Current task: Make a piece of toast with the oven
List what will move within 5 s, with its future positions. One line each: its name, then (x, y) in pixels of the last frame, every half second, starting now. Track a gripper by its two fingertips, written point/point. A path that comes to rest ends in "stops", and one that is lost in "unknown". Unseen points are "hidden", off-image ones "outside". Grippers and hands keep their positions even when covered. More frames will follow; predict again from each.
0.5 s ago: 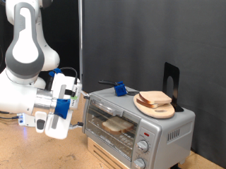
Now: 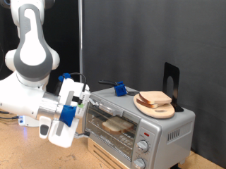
gripper: (89, 133)/(98, 109) (96, 144)/(105, 118) (97, 145)/(106, 121) (98, 148)/(106, 123) (100, 166)/(108, 140) outside/(111, 147) outside/(116, 157) outside/(124, 162) outside/(133, 158) outside/(138, 160) outside/(138, 163)

